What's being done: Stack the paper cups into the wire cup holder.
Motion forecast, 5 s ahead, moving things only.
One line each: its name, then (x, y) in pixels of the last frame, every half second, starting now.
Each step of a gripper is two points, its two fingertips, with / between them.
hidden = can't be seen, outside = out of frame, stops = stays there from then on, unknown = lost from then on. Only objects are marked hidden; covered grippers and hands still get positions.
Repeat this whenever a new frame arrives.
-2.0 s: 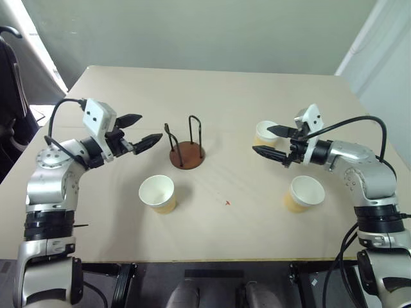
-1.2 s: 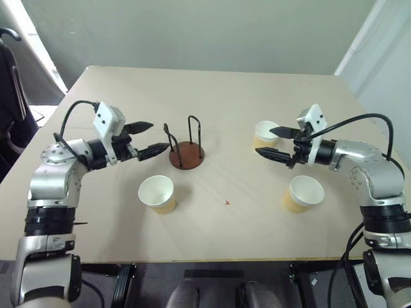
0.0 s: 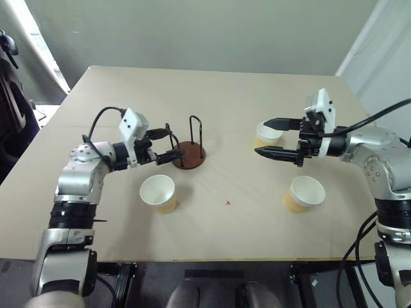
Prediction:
wire cup holder with wooden base: (186, 147) (186, 148) (191, 146) (204, 149) (217, 158) (230, 167) stops
left gripper: (172, 132)/(185, 151) (186, 144)/(187, 148) (189, 142)/(191, 146) (202, 146)/(203, 150) (215, 156)/(216, 159) (228, 166)/(228, 169) (215, 161)/(214, 173) (201, 155)/(201, 177) (186, 121)/(193, 148) (190, 118)/(195, 146) (187, 120)/(193, 148)
right gripper: (263, 124)/(254, 150) (263, 124)/(254, 150) (263, 124)/(253, 150) (269, 127)/(260, 154) (275, 131)/(267, 158) (282, 135)/(274, 163) (282, 133)/(273, 161) (281, 131)/(272, 159) (277, 129)/(268, 157) (276, 124)/(267, 151) (267, 124)/(259, 150)

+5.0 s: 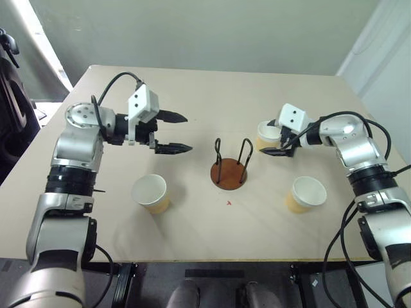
yellow and white paper cup: (268, 137) (271, 136) (271, 123) (243, 115) (236, 128) (228, 154) (227, 161) stops
left gripper: (187, 120)/(193, 148) (187, 123)/(192, 150) (186, 126)/(191, 153) (190, 127)/(193, 155) (189, 128)/(191, 155) (188, 127)/(190, 154) (171, 121)/(173, 151) (157, 129)/(154, 165) (153, 167)/(144, 205) (150, 182)/(141, 218) (156, 187)/(147, 223)
right gripper: (267, 124)/(259, 150) (269, 136)/(265, 144) (274, 122)/(267, 130) (252, 112)/(243, 123) (243, 127)/(236, 137) (238, 136)/(236, 152) (236, 119)/(232, 141) (243, 111)/(238, 133) (243, 115)/(240, 137) (238, 125)/(240, 150) (240, 144)/(243, 171)

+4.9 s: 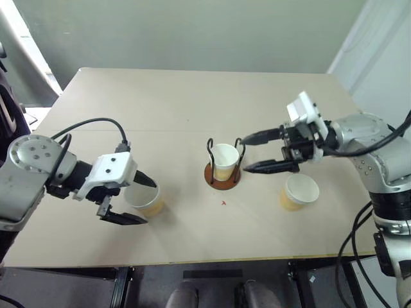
yellow and white paper cup: (144, 196) (144, 196) (143, 196) (148, 183) (173, 138) (207, 117) (223, 121) (225, 132) (230, 138) (231, 148) (231, 155)
left gripper: (157, 187)/(148, 222) (153, 190)/(143, 225) (151, 200)/(148, 221) (151, 188)/(155, 199) (173, 141)/(181, 153) (204, 118)/(213, 131) (221, 123)/(229, 135) (223, 133)/(229, 146) (228, 138)/(233, 152) (238, 130)/(235, 153) (235, 116)/(228, 146)
right gripper: (240, 142)/(243, 169) (241, 150)/(246, 178) (241, 151)/(245, 179) (247, 146)/(250, 171) (258, 145)/(260, 168) (260, 145)/(262, 168) (261, 147)/(262, 169) (262, 145)/(263, 168) (263, 144)/(264, 167) (266, 145)/(266, 167) (273, 148)/(272, 170)

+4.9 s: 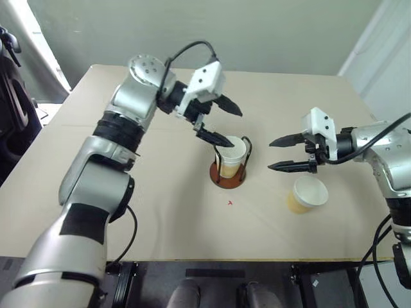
yellow and white paper cup: (307, 194) (307, 194) (307, 194) (305, 194) (297, 158) (288, 122) (252, 112) (239, 129) (235, 138) (231, 144) (227, 151)
left gripper: (242, 116)/(234, 146) (205, 118)/(205, 148) (205, 123)/(204, 153) (194, 132)/(190, 165) (189, 132)/(186, 165) (184, 132)/(182, 164) (184, 132)/(182, 163) (185, 132)/(182, 163) (182, 130)/(183, 160) (179, 127)/(183, 156) (176, 124)/(184, 151)
right gripper: (269, 145)/(268, 167) (291, 158)/(287, 180) (305, 179)/(302, 203) (295, 194)/(291, 216) (295, 160)/(284, 177) (295, 125)/(278, 137) (258, 113)/(242, 128) (245, 130)/(232, 144) (248, 124)/(234, 138) (254, 111)/(238, 127) (260, 99)/(241, 116)

